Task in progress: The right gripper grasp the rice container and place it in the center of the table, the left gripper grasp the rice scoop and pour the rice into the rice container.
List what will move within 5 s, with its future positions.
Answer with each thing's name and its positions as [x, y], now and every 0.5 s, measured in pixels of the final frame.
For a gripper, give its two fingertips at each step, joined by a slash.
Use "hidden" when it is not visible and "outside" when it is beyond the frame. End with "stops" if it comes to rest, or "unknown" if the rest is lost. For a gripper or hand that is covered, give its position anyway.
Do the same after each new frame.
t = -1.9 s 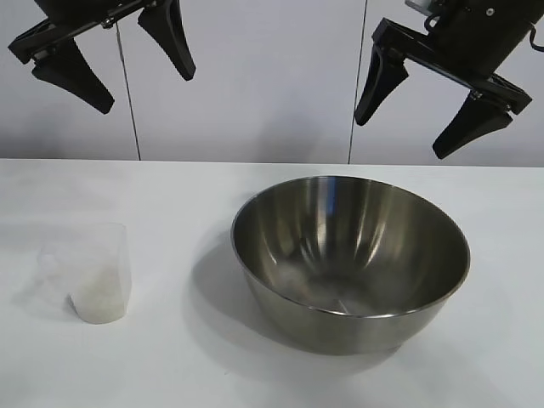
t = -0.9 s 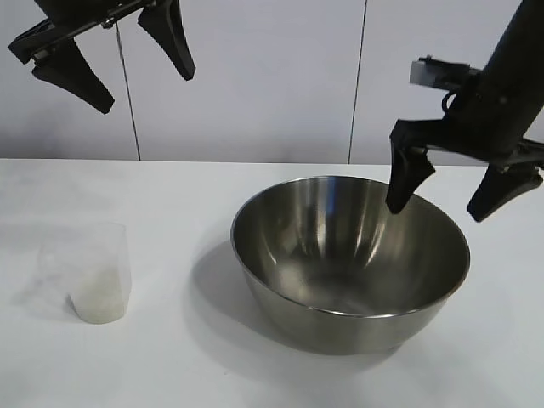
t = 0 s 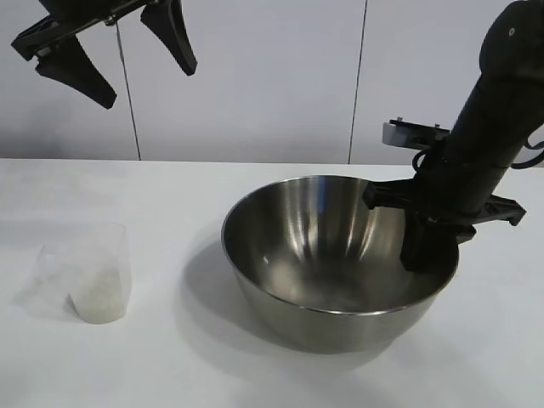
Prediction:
stainless steel bowl: [340, 262] [360, 215] [318, 223] [277, 230] [275, 242] [275, 249] stops
robot's left gripper: [125, 103]/[176, 83] [126, 102]/[176, 81] [126, 102]/[176, 81] [126, 101]/[176, 82] [127, 101]/[176, 83] [129, 62]/[175, 49] outside outside outside outside/[12, 333] outside/[37, 334]
robot's right gripper: [419, 276]/[421, 276] [435, 237]/[436, 237] [386, 237]/[386, 237] [353, 240]/[354, 240] [352, 250]/[359, 251] [330, 177]/[378, 187] [384, 144]/[436, 157] stops

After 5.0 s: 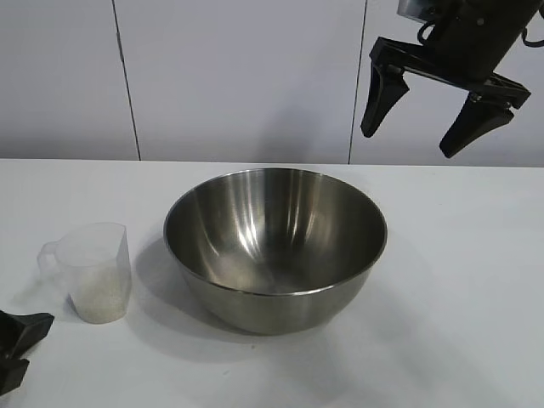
clear plastic rice scoop: [93, 271] [93, 271] [93, 271] [95, 271] [98, 268] [97, 267] [96, 252] [106, 198] [128, 148] [186, 112] [216, 118]
robot's left gripper: outside/[37, 338] outside/[29, 302] [1, 278]/[42, 298] [18, 270]/[59, 288] [35, 255]/[70, 265] [59, 260]/[72, 265] [68, 261]/[69, 261] [79, 208]/[80, 208] [107, 123]/[108, 124] [172, 69]/[173, 70] [206, 74]/[206, 75]

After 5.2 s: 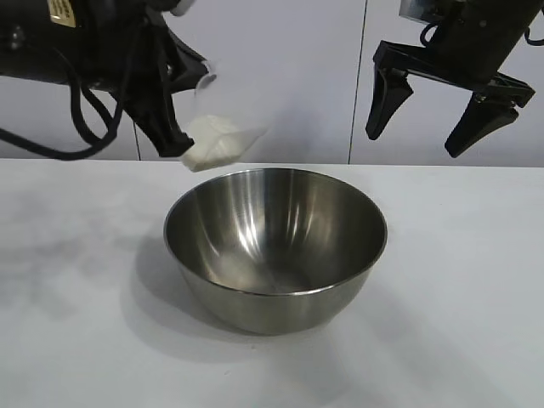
clear plastic rice scoop: [222, 125] [273, 147] [262, 160] [252, 171] [258, 161] [256, 157] [253, 133] [263, 111] hidden [85, 80] [87, 163]
robot's left gripper: [213, 81]/[213, 82] [287, 110]/[287, 111] [296, 135]/[295, 135] [297, 131]/[297, 132] [304, 117]/[303, 118] [303, 116]/[302, 117] [262, 72]/[262, 73] [252, 55]/[253, 56] outside [40, 62]/[41, 62] [49, 149]/[51, 150]

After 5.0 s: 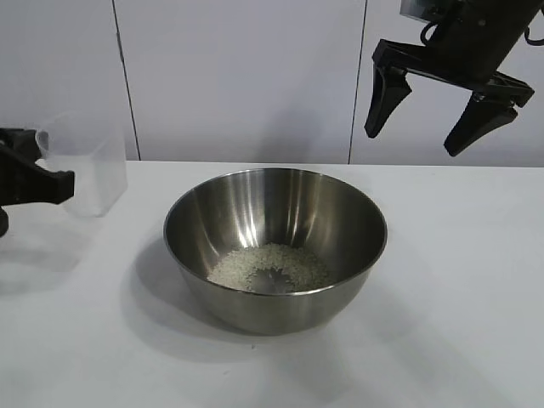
clear plastic rice scoop: [87, 163] [116, 240] [128, 242] [113, 237] [115, 245] [122, 248] stops
robot's left gripper: [49, 149]/[51, 150] [91, 233]/[92, 234] [106, 234]/[107, 234] [89, 230]/[90, 230] [71, 246]/[90, 250] [15, 266]/[66, 279] [18, 222]/[71, 227] [60, 88]/[113, 88] [124, 101]/[168, 76] [133, 96]/[176, 68] [132, 96]/[175, 68]
robot's right gripper: [389, 144]/[441, 156] [389, 144]/[441, 156] [389, 144]/[441, 156] [389, 144]/[441, 156] [389, 144]/[441, 156] [389, 144]/[441, 156] [389, 145]/[441, 156] [390, 146]/[442, 158] [378, 141]/[429, 158] [373, 138]/[424, 156] [368, 133]/[418, 152]

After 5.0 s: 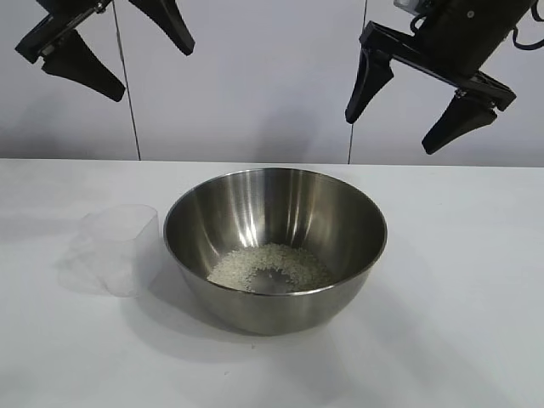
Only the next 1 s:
robot's left gripper: [132, 96]/[175, 68] [120, 108]/[165, 84] [111, 111]/[156, 90]

